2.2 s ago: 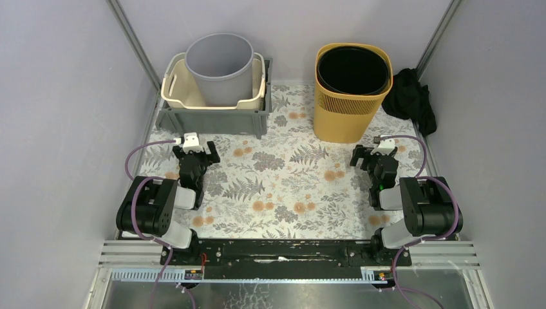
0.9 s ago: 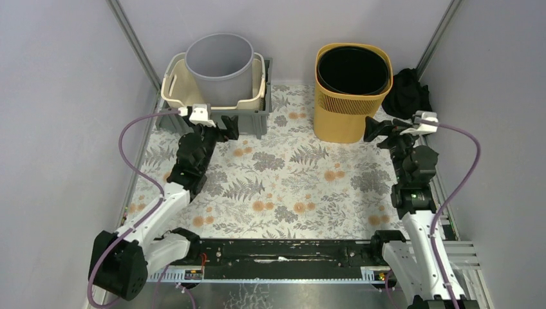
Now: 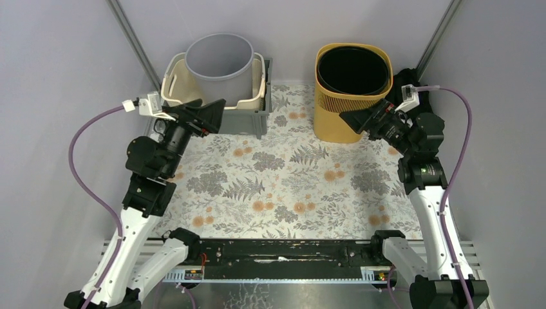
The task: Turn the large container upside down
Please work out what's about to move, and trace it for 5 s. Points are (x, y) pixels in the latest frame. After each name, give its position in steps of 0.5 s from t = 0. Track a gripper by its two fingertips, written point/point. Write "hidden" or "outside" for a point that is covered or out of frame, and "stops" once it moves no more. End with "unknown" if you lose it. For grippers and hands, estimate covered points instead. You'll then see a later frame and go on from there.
black bucket: (349, 88) (349, 88) (349, 88) (349, 88) (349, 88) (349, 88) (350, 88) (355, 87) (365, 77) (375, 61) (366, 68)
robot's left gripper: (203, 99)/(224, 98) (228, 106)/(249, 101) (243, 118)/(264, 117) (247, 122)/(269, 122) (249, 124)/(271, 124) (249, 125)/(271, 125) (247, 125)/(270, 125) (246, 123)/(269, 123) (245, 123)/(268, 123) (243, 122)/(266, 122) (240, 122)/(263, 121)
robot's right gripper: (342, 113)/(354, 117) (343, 83)/(355, 87) (322, 75)/(334, 77) (325, 74)/(333, 74) (322, 79)/(331, 79) (321, 83)/(330, 82) (321, 80)/(323, 80) (327, 75)/(329, 75) (344, 59)/(346, 59) (371, 37)/(373, 37) (391, 43)/(393, 42)

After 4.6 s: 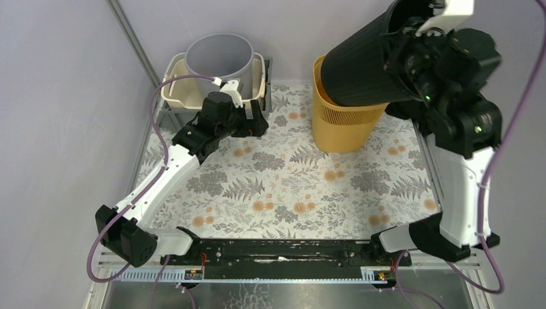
black bucket: (376, 57) (363, 72) (320, 136) (315, 157) (297, 174) (293, 180) (291, 180) (284, 175) (257, 160) (220, 152) (195, 152)
robot's left gripper: (242, 123)/(266, 123) (237, 121)/(260, 119) (224, 144)/(245, 142) (234, 169)/(253, 163) (241, 170)/(258, 163) (246, 167)/(263, 160) (246, 166)/(263, 159) (234, 129)/(254, 125) (223, 122)/(244, 119) (220, 127)/(241, 124) (221, 127)/(242, 124)
robot's right gripper: (382, 35)/(384, 35) (382, 53)/(384, 53) (327, 107)/(328, 107) (328, 132)/(329, 133) (325, 146)/(326, 147) (314, 162)/(319, 164) (308, 178)/(309, 179) (303, 169)/(303, 170) (280, 148)/(280, 149) (239, 139)/(239, 139) (211, 145)/(211, 145)

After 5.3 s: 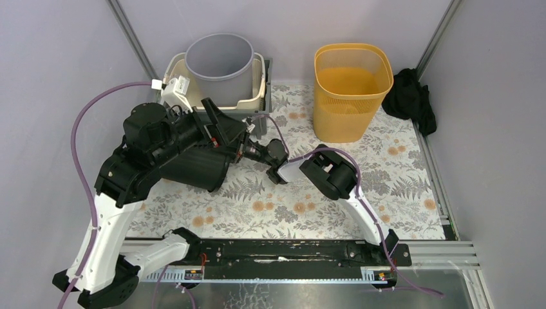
black bucket: (189, 156) (198, 157) (207, 157) (214, 159) (220, 161) (222, 161) (222, 161) (198, 164) (180, 166) (176, 165) (169, 164)
robot's right gripper: (211, 147)/(210, 150) (230, 160)/(230, 164) (240, 167)/(240, 173) (248, 178)/(250, 186) (252, 184)/(258, 192) (267, 178)/(277, 185) (257, 158)/(264, 166) (217, 166)/(225, 173) (224, 170)/(232, 177) (195, 159)/(202, 166) (214, 165)/(225, 169)

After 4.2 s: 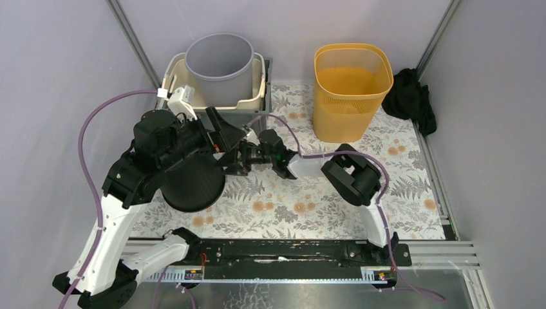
black bucket: (180, 166) (173, 165) (165, 163) stops
yellow slotted basket: (351, 92) (351, 92) (351, 92) (351, 92) (351, 92) (351, 92) (351, 93) (349, 108) (346, 118) stops
robot's left gripper: (222, 134)/(244, 131) (221, 134)/(243, 131) (222, 129)/(244, 127) (233, 144)/(255, 142) (238, 160)/(260, 157) (238, 165)/(259, 162) (239, 165)/(260, 162) (241, 163)/(262, 160) stops
robot's right gripper: (215, 165)/(223, 172) (196, 163)/(203, 170) (231, 139)/(246, 137) (284, 88)/(306, 81) (312, 74)/(331, 70) (309, 86)/(320, 83) (317, 91)/(319, 90) (322, 100)/(324, 99) (316, 129)/(321, 127) (314, 125)/(325, 121) (309, 127)/(314, 125)

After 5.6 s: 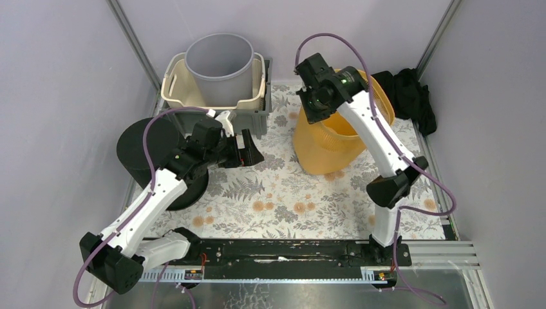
yellow slotted basket: (343, 122) (340, 111) (328, 119) (317, 128) (307, 139) (301, 146) (298, 149) (295, 151) (283, 153) (267, 153) (256, 149)
robot's left gripper: (242, 159)/(263, 157) (239, 151)/(260, 150) (235, 144)/(256, 142) (234, 141)/(255, 140) (234, 141)/(256, 138) (229, 143)/(250, 139) (227, 143)/(247, 138) (230, 139)/(248, 134) (228, 132)/(245, 125) (207, 123)/(227, 120) (207, 127)/(227, 123)
robot's right gripper: (313, 121)/(313, 121) (325, 113)/(326, 112) (322, 116)/(322, 116) (334, 113)/(334, 113) (329, 127)/(329, 127) (327, 139)/(327, 139) (328, 140)/(328, 140) (329, 140)/(329, 140) (315, 135)/(315, 135) (300, 137)/(300, 137) (287, 132)/(287, 132)

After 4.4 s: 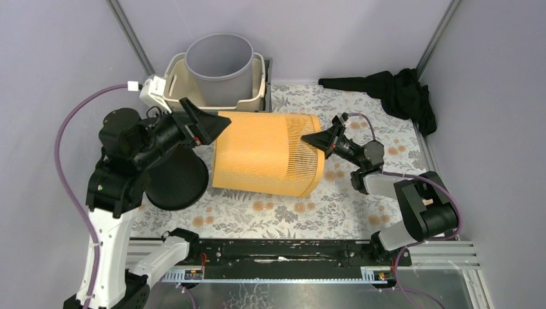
yellow slotted basket: (269, 154) (258, 150) (246, 145) (242, 145) (241, 145) (241, 146) (242, 149) (242, 147) (239, 139) (243, 140) (249, 142)
robot's left gripper: (209, 120)/(228, 118) (207, 127)/(227, 123) (206, 126)/(227, 122) (193, 129)/(218, 122) (181, 127)/(208, 119) (183, 133)/(209, 124) (191, 131)/(215, 122) (194, 125)/(217, 115) (207, 106)/(229, 98) (232, 107)/(252, 102) (238, 113)/(258, 108)
robot's right gripper: (302, 137)/(302, 137) (289, 133)/(289, 133) (274, 127)/(274, 127) (271, 124)/(271, 124) (269, 125)/(269, 125) (269, 125)/(269, 125) (271, 123)/(268, 128) (274, 123)/(269, 131) (274, 136)/(271, 145) (280, 145)/(278, 155) (291, 160)/(291, 173)

